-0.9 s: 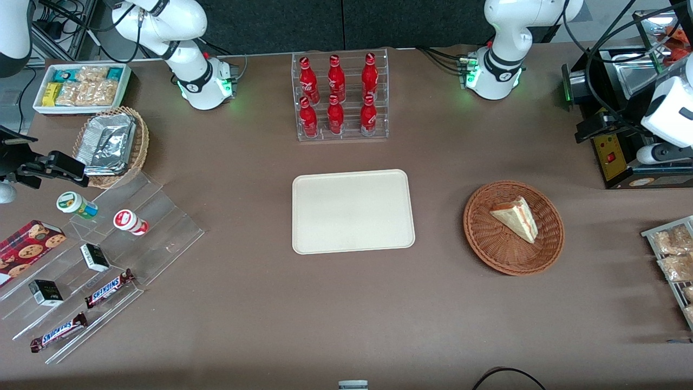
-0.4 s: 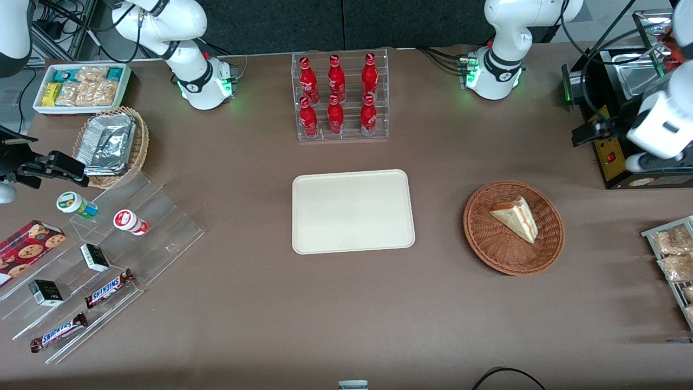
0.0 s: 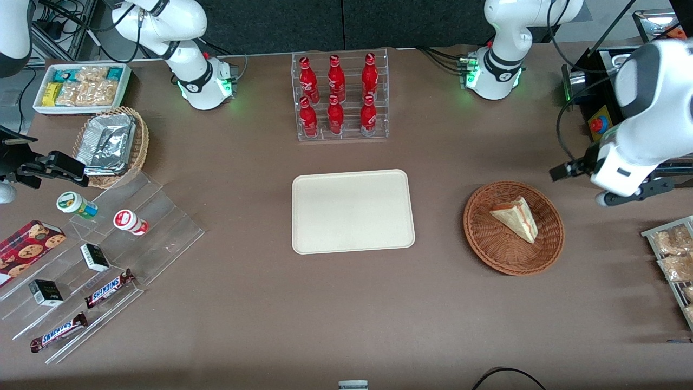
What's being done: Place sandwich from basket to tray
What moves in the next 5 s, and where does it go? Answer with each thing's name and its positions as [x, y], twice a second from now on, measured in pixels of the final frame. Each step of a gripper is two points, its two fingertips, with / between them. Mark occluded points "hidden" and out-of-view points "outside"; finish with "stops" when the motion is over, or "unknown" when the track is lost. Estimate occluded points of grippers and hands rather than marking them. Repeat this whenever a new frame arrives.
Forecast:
triangular sandwich: [518, 218] [518, 218] [518, 218] [518, 219] [518, 219] [513, 221] [484, 224] [436, 219] [389, 214] [355, 210] [356, 211]
gripper: [555, 177]/[592, 166] [537, 208]/[559, 186] [522, 224]/[537, 200] [511, 223]/[526, 200] [509, 215]/[519, 200] [513, 212]/[518, 206] [472, 211]/[477, 208] [399, 207]/[404, 205] [362, 200]/[366, 199] [356, 195]/[361, 195] [356, 196]/[361, 196]

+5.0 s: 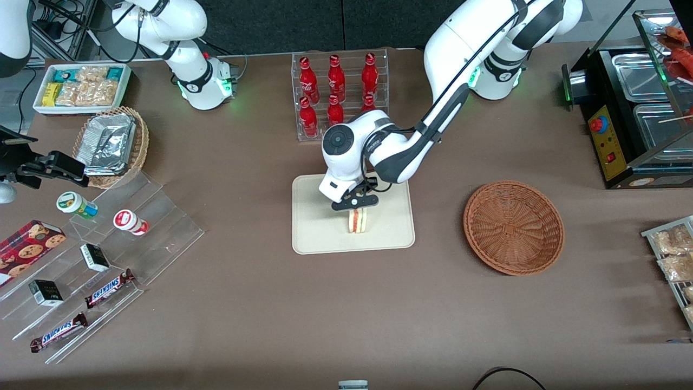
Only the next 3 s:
gripper: [356, 197]/[361, 196] [357, 199]/[364, 198] [345, 202]/[371, 197] [357, 209]/[387, 200] [418, 228]/[450, 216] [474, 231]/[509, 220] [525, 175]/[564, 174]

